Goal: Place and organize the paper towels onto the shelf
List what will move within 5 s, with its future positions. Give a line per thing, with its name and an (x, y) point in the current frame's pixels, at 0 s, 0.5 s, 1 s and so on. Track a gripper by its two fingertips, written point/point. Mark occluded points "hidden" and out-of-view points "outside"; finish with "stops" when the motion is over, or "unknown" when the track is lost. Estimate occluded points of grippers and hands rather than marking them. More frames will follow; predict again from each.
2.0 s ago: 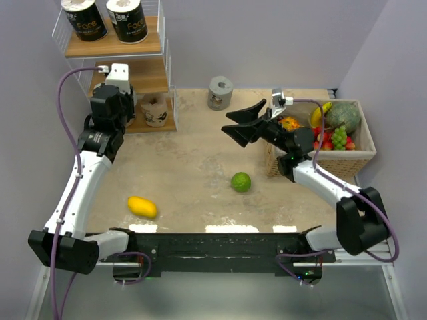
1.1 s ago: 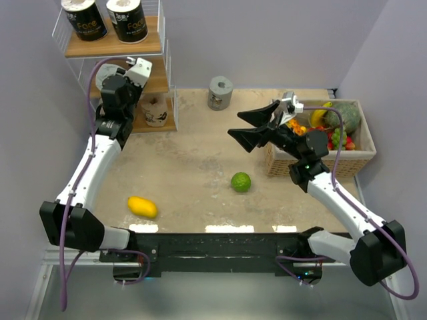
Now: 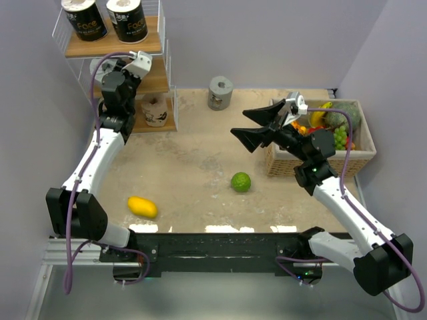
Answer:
robot's left gripper: (116, 68)/(124, 72) (121, 67)/(129, 70) (114, 60)/(132, 69) (107, 61)/(126, 68) (123, 86)/(123, 86) (132, 89)/(132, 89) (131, 76)/(131, 76) (124, 76)/(124, 76) (120, 73)/(120, 73) (111, 72)/(138, 80) (120, 108)/(148, 113)
robot's right gripper: (232, 129)/(243, 112) (233, 128)/(245, 111) (235, 128)/(247, 109) (236, 128)/(248, 110) (238, 128)/(251, 113) (237, 128)/(251, 114) (237, 128)/(251, 113) (237, 126)/(252, 112) (237, 126)/(252, 113) (234, 110)/(252, 105) (224, 91)/(243, 91)

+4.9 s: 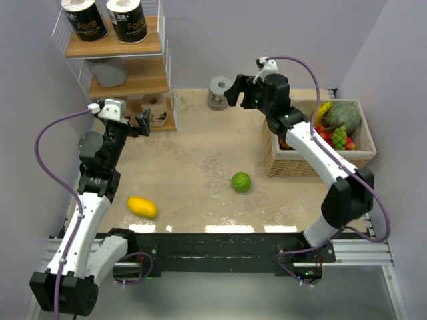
grey wrapped paper roll: (220, 93) (220, 93) (220, 93) (220, 93) (220, 93) (220, 94) (217, 97) (206, 122) (197, 159) (194, 170) (193, 170)
robot's left gripper: (120, 102)/(148, 108) (126, 134)/(151, 134) (125, 134)/(149, 133) (125, 134)/(150, 133) (126, 134)/(150, 134) (126, 134)/(151, 134) (127, 135)/(151, 135) (128, 135)/(152, 135) (129, 135)/(153, 136) (134, 140)/(156, 139) (123, 143)/(146, 140)
robot's right gripper: (225, 93)/(244, 93) (217, 83)/(236, 83) (220, 87)/(238, 91) (227, 79)/(242, 86) (224, 83)/(238, 89) (224, 86)/(236, 92) (223, 87)/(230, 90) (220, 104)/(226, 106) (202, 152)/(211, 155) (206, 137)/(220, 135) (179, 163)/(193, 155)

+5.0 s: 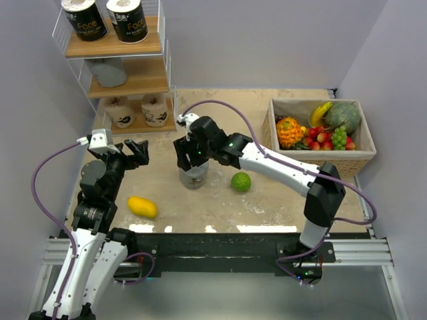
grey wrapped paper roll: (193, 170) (193, 170) (193, 170) (193, 170) (197, 154) (202, 128) (193, 114) (187, 113) (185, 116) stops
robot's left gripper: (123, 143)/(146, 140) (119, 146)/(143, 141) (119, 146)/(143, 142) (123, 146)/(145, 143) (132, 147)/(153, 146) (149, 152)/(167, 151) (161, 131)/(173, 136) (160, 123)/(171, 129) (166, 120)/(174, 127) (163, 125)/(174, 129) (166, 124)/(175, 127)
robot's right gripper: (179, 164)/(192, 156) (179, 174)/(192, 165) (179, 170)/(193, 160) (182, 172)/(193, 164) (184, 171)/(192, 165) (198, 131)/(203, 130) (198, 108)/(200, 109) (197, 107)/(197, 107) (194, 110)/(194, 110) stops

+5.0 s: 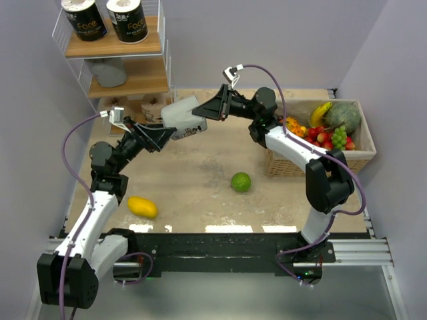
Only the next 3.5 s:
grey wrapped paper roll: (184, 118) (183, 122) (161, 105) (142, 99) (138, 84) (141, 77) (144, 74) (148, 71)
robot's left gripper: (167, 125)/(175, 128) (174, 128)/(176, 129) (155, 109)/(161, 110) (133, 97)/(142, 97) (134, 81)/(142, 82) (139, 74)/(147, 76) (138, 66)/(150, 70) (134, 54)/(150, 60)
robot's right gripper: (192, 112)/(192, 113) (192, 114)/(192, 115) (203, 109)/(212, 110) (210, 109)/(222, 108) (212, 112)/(225, 110) (213, 112)/(226, 111) (215, 110)/(229, 109) (216, 110)/(229, 109)

